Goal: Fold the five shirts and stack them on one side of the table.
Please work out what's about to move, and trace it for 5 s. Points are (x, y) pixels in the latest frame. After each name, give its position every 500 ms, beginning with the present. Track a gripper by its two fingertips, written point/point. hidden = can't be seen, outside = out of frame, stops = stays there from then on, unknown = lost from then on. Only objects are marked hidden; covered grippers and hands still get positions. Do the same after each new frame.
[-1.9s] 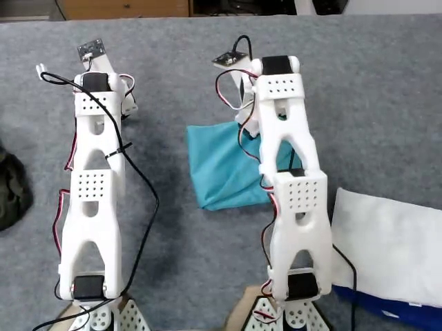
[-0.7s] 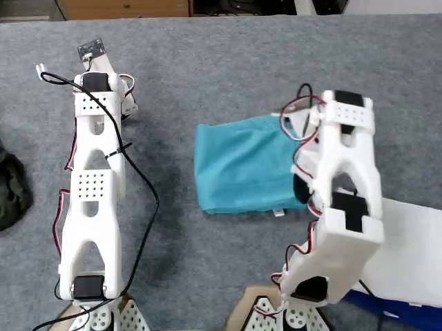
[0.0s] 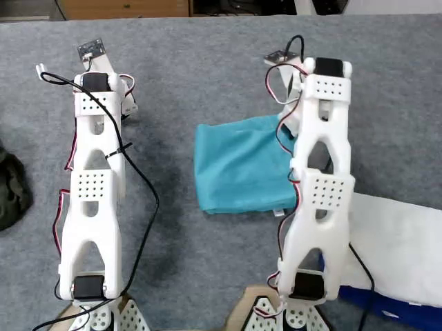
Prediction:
teal folded shirt: (250, 165) (250, 165) (247, 159) (244, 156) stops
left gripper: (110, 128)/(117, 126) (110, 128)/(117, 126) (110, 128)/(117, 126) (112, 127)/(119, 125) (135, 117)/(142, 117) (169, 119)/(177, 119) (185, 135)/(195, 136) (182, 133)/(193, 133) (167, 116)/(189, 114) (146, 123)/(179, 118) (153, 135)/(186, 128)
right gripper: (307, 139)/(297, 143) (301, 134)/(294, 139) (296, 114)/(289, 118) (289, 106)/(279, 111) (301, 102)/(284, 109) (309, 135)/(290, 141) (307, 165)/(292, 169) (312, 163)/(298, 166) (323, 158)/(307, 161) (330, 167)/(314, 168) (308, 170)/(295, 162)

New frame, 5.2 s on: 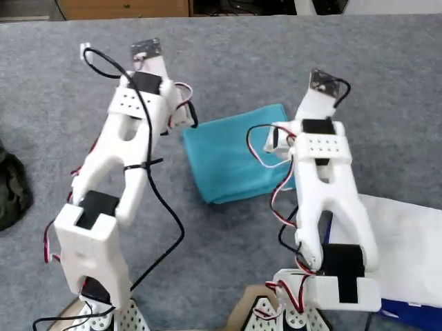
teal folded shirt: (242, 154) (242, 154) (242, 154) (242, 153) (241, 152) (239, 150) (237, 148) (235, 145) (245, 140) (291, 141) (345, 182)
left gripper: (162, 137)/(195, 128) (172, 141)/(203, 133) (179, 145)/(208, 138) (182, 146)/(210, 140) (182, 146)/(210, 140) (184, 143)/(206, 139) (188, 140)/(199, 137) (189, 138)/(197, 136) (194, 133)/(203, 131) (233, 125)/(242, 123) (286, 161)/(294, 161)
right gripper: (291, 169)/(281, 156) (294, 175)/(284, 161) (290, 181)/(279, 167) (288, 176)/(278, 164) (280, 170)/(273, 162) (274, 166)/(268, 160) (268, 164)/(263, 159) (267, 159)/(263, 154) (287, 150)/(283, 144) (330, 159)/(326, 153) (380, 211)/(377, 204)

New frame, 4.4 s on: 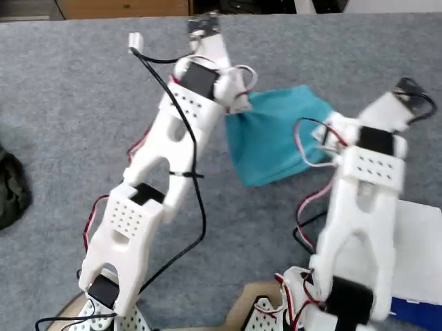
teal folded shirt: (280, 133) (334, 174) (389, 214) (388, 217) (389, 223) stops
dark olive printed shirt: (11, 188) (11, 188) (11, 188) (11, 188) (11, 188) (11, 188) (11, 188) (11, 188) (11, 184) (11, 175) (10, 165)
left gripper: (222, 117)/(231, 115) (275, 154)/(284, 153) (328, 190)/(336, 191) (326, 188)/(341, 188) (312, 168)/(345, 155) (144, 120)/(172, 106) (43, 90)/(69, 77) outside outside outside outside
right gripper: (320, 149)/(316, 143) (370, 201)/(367, 194) (419, 253)/(417, 246) (421, 255)/(418, 245) (430, 260)/(423, 242) (364, 221)/(349, 208) (305, 186)/(286, 180) (258, 159)/(241, 158) (230, 143)/(214, 144) (231, 142)/(216, 144) (233, 141)/(218, 143)

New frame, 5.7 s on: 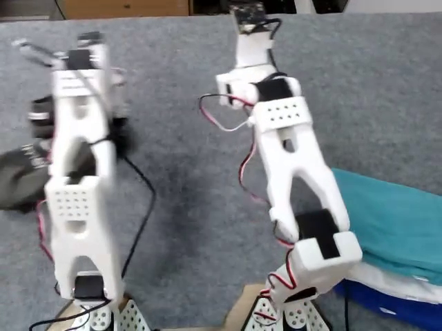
dark olive printed shirt: (61, 156) (100, 148) (117, 146) (119, 146) (119, 146) (122, 146) (128, 144) (129, 145) (139, 145) (157, 145) (188, 155)
left gripper: (106, 130)/(114, 128) (121, 114)/(148, 104) (81, 137)/(114, 121) (6, 185)/(34, 164) (41, 199)/(68, 169) (59, 179)/(79, 150) (105, 174)/(115, 168) (96, 183)/(105, 178) (75, 191)/(83, 186) (69, 193)/(76, 187) (66, 191)/(73, 185)
right gripper: (249, 112)/(232, 112) (255, 109)/(238, 108) (216, 122)/(200, 124) (146, 146)/(131, 152) (220, 121)/(204, 124) (260, 111)/(245, 111) (247, 112)/(232, 113) (191, 131)/(177, 135) (192, 142)/(180, 147) (245, 142)/(237, 145) (307, 152)/(294, 155)

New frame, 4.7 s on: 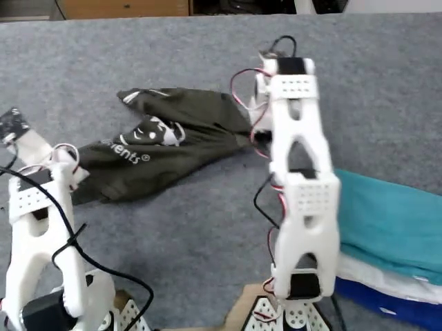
dark olive printed shirt: (164, 145) (204, 162) (204, 162) (205, 162) (210, 161) (230, 164) (240, 164) (239, 164) (239, 164) (239, 161) (243, 161)
left gripper: (66, 193)/(74, 188) (66, 189)/(73, 183) (66, 189)/(73, 183) (63, 191)/(74, 180) (60, 191)/(76, 173) (59, 189)/(76, 168) (59, 188)/(76, 168) (59, 188)/(76, 168) (59, 188)/(76, 168) (59, 188)/(77, 167) (113, 181)/(137, 170)
right gripper: (267, 141)/(260, 143) (334, 159)/(318, 162) (288, 136)/(266, 136) (259, 138)/(245, 139) (248, 137)/(240, 138) (298, 159)/(290, 158) (318, 147)/(301, 146) (273, 103)/(254, 102) (246, 112)/(231, 113) (232, 96)/(224, 97) (247, 86)/(240, 85)

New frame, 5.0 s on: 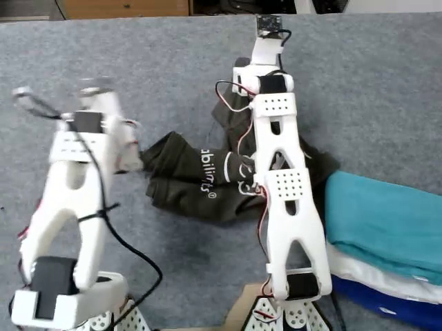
dark olive printed shirt: (243, 161) (245, 161) (234, 168) (222, 177) (217, 181) stops
left gripper: (113, 181)/(137, 170) (150, 182)/(164, 178) (148, 210)/(158, 210) (137, 227)/(149, 230) (120, 209)/(143, 209) (108, 177)/(139, 172) (114, 161)/(141, 153) (119, 157)/(143, 146) (122, 157)/(145, 146) (125, 158)/(144, 149) (129, 157)/(140, 151)

